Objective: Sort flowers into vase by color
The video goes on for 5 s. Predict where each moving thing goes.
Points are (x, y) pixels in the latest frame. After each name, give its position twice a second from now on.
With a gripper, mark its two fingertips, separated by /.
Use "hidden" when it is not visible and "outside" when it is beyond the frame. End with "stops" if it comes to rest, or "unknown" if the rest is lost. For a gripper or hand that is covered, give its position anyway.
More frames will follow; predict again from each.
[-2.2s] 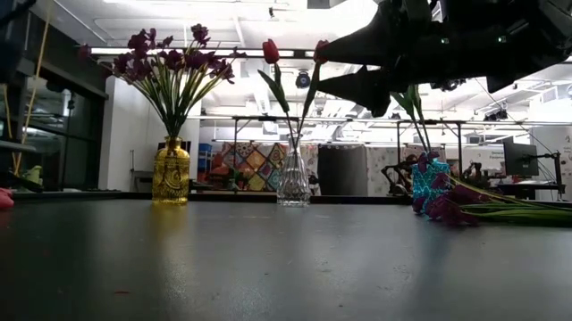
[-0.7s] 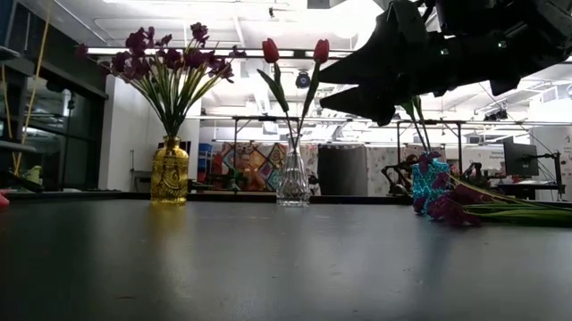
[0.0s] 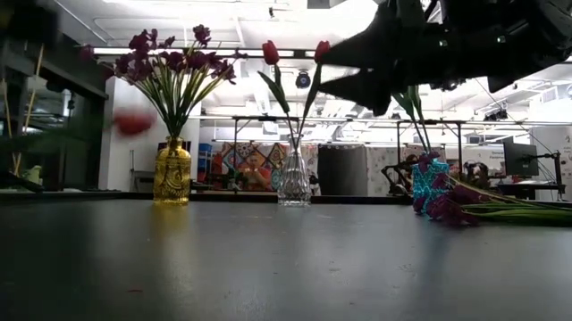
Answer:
red tulip: (76, 133) (237, 18) (306, 54) (324, 58) (306, 59) (296, 63) (294, 72) (291, 77) (290, 81) (293, 84) (292, 90)
left gripper: outside (236, 20)/(232, 16) outside (328, 20)/(328, 14) (307, 34)/(304, 29) (303, 49)/(297, 45) (301, 65)/(294, 61) (302, 69)/(291, 65) (305, 67)/(288, 63) (311, 56)/(285, 51) (309, 42)/(282, 37)
right gripper: (317, 87)/(319, 58) (324, 21)/(335, 0) outside (347, 3)/(356, 0) (348, 12)/(360, 0) (349, 23)/(363, 0) stops

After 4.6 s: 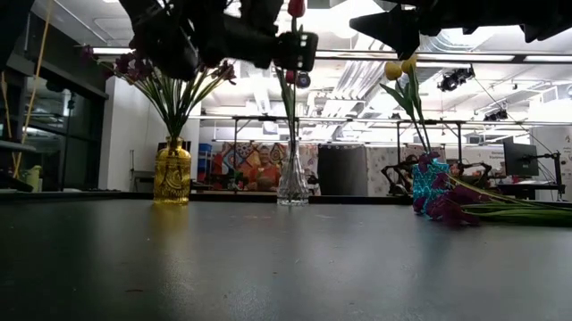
red tulip: (293, 85) (292, 92) (291, 99) (291, 105) (293, 108) stops
left gripper: (312, 54)/(284, 48) (309, 39)/(281, 34) (306, 25)/(279, 19) (304, 16)/(277, 11) outside outside (186, 52)/(179, 25) (194, 55)/(188, 34) (203, 60)/(200, 46) (213, 64)/(212, 57) (212, 64)/(211, 57)
right gripper: (349, 23)/(363, 0) (349, 26)/(360, 0) (349, 29)/(357, 0) (351, 29)/(358, 0) (356, 26)/(365, 0) (361, 23)/(372, 0) (369, 48)/(375, 2) outside outside outside outside

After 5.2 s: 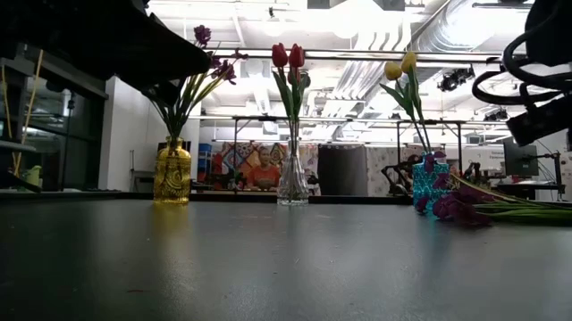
purple flower bunch: (492, 202) (471, 176) (387, 138) (261, 91) (134, 45) (139, 52) (150, 58) (161, 65) (171, 72) (178, 80) (180, 87)
right gripper: outside (547, 187)/(554, 187) (451, 144)/(457, 144) (292, 73)/(296, 72) (132, 2)/(134, 0) (130, 45)/(132, 41) (145, 57)/(147, 52) (154, 62)/(156, 56) (163, 67)/(165, 60) (169, 74)/(170, 66) (168, 85)/(171, 64)

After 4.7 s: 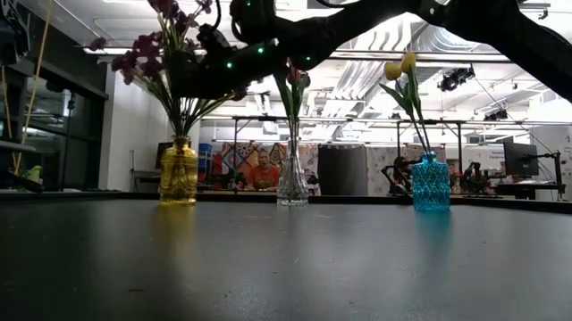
purple flower bunch: (179, 84) (180, 89) (183, 91) (186, 91) stops
right gripper: (170, 80)/(171, 68) (167, 88)/(171, 61) (168, 91)/(175, 59) (185, 92)/(190, 64) (221, 95)/(222, 75) (257, 98)/(254, 87) (303, 103)/(305, 96) (353, 110)/(368, 106) (396, 141)/(403, 141) (398, 151)/(403, 153) (391, 156)/(396, 158)

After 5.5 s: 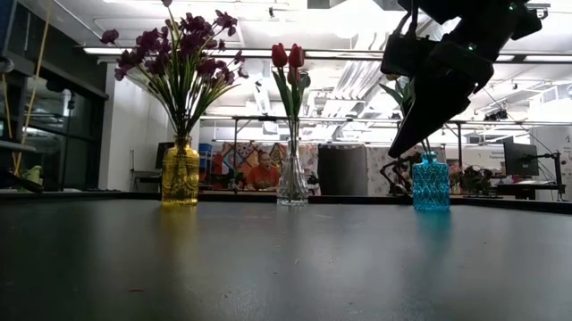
yellow tulip: hidden (29, 175) (159, 108) (315, 24) (388, 24) (440, 66) (470, 67) (519, 91) (474, 68) (429, 70) (429, 71)
left gripper: outside outside (141, 114)/(146, 109) (325, 15)/(324, 10) (391, 7)/(387, 4) (440, 20)/(434, 15) outside (530, 12)/(525, 8) (487, 34)/(479, 29) (437, 26)/(429, 22) (431, 33)/(425, 30)
right gripper: (389, 154)/(394, 157) (387, 153)/(392, 156) (432, 140)/(438, 141) (471, 94)/(476, 97) (470, 55)/(475, 59) (479, 24)/(485, 29) (486, 10)/(491, 14) outside outside outside outside

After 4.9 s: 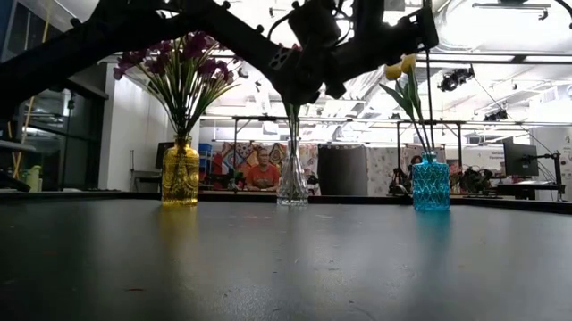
yellow tulip: (429, 70) (425, 77) (423, 86) (425, 97) (433, 105) stops
left gripper: (432, 32)/(425, 29) (429, 40)/(423, 37) (426, 51)/(420, 47) (426, 63)/(418, 58) (427, 76)/(412, 68) (422, 84)/(404, 88) (433, 71)/(415, 83) (329, 56)/(322, 49) (232, 69)/(229, 49) (183, 96)/(177, 78) (174, 102)/(167, 85)
right gripper: outside outside outside outside outside outside outside outside outside (506, 35)/(509, 30) (487, 51)/(492, 43)

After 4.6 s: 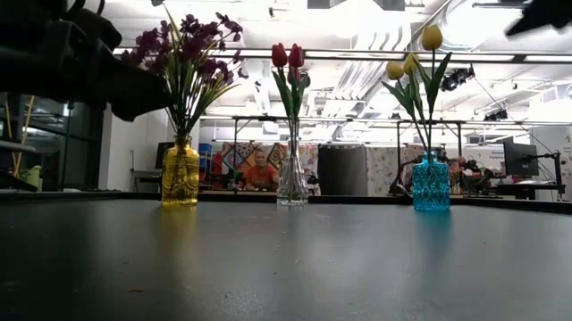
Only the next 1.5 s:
right gripper: (506, 35)/(509, 30) (483, 55)/(487, 46) (459, 76)/(465, 62) (436, 96)/(443, 78)

